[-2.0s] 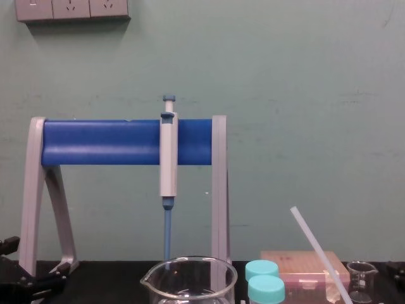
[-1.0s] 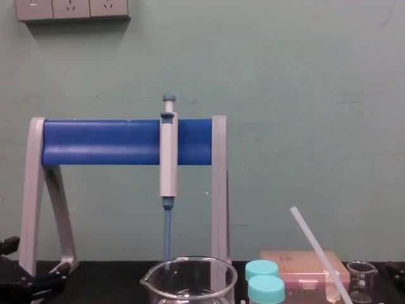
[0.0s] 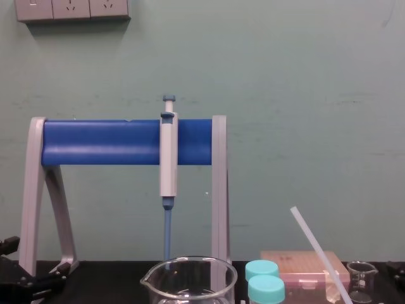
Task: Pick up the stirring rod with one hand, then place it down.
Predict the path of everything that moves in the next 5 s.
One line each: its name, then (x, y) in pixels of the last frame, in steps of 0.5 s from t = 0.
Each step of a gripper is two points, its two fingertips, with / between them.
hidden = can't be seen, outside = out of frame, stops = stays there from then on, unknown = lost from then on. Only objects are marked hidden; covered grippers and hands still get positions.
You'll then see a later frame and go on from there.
right gripper: (389, 267)/(404, 242) (387, 265)/(404, 239) (362, 207)/(404, 170) (322, 207)/(367, 169) (301, 221)/(340, 190) (291, 234)/(325, 206) (289, 244)/(322, 217) (289, 249)/(322, 222) (291, 246)/(319, 223) (298, 241)/(315, 228) (305, 238)/(313, 232)

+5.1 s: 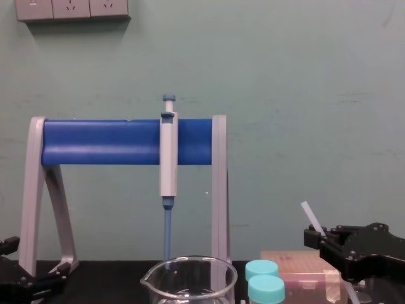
white stirring rod: (338, 267) (339, 263) (338, 235) (354, 195) (370, 198) (373, 200) (374, 201) stops
right gripper: (306, 237)/(313, 232) (308, 232)/(314, 227) (304, 194)/(311, 189) (323, 145)/(333, 140) (342, 147)/(352, 142) (346, 148)/(357, 143) (347, 150)/(358, 145) stops

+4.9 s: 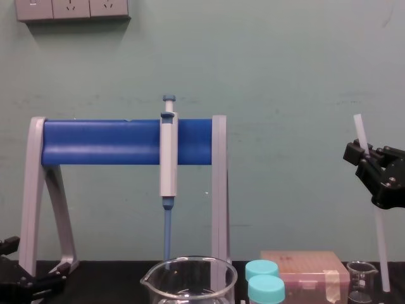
white stirring rod: (375, 203) (375, 203) (375, 203) (375, 203) (372, 201) (361, 200) (353, 206) (351, 213) (349, 220) (343, 230) (338, 242)
right gripper: (347, 151)/(358, 146) (347, 151)/(358, 146) (347, 151)/(358, 146) (347, 151)/(358, 146) (344, 150)/(355, 145) (332, 148)/(342, 143) (322, 153)/(333, 147) (320, 160)/(330, 154) (318, 168)/(328, 162) (312, 181)/(322, 175) (307, 198)/(316, 192)

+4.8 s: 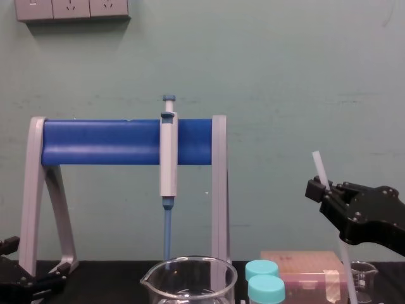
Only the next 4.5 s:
white stirring rod: (340, 237) (336, 250) (335, 258) (336, 260) (335, 264) (331, 270) stops
right gripper: (309, 189)/(318, 183) (304, 211)/(313, 205) (304, 224)/(311, 219) (305, 228)/(312, 223) (303, 231)/(312, 224) (293, 234)/(315, 219) (299, 208)/(332, 187) (305, 182)/(350, 156) (332, 209)/(373, 181) (360, 237)/(396, 206)

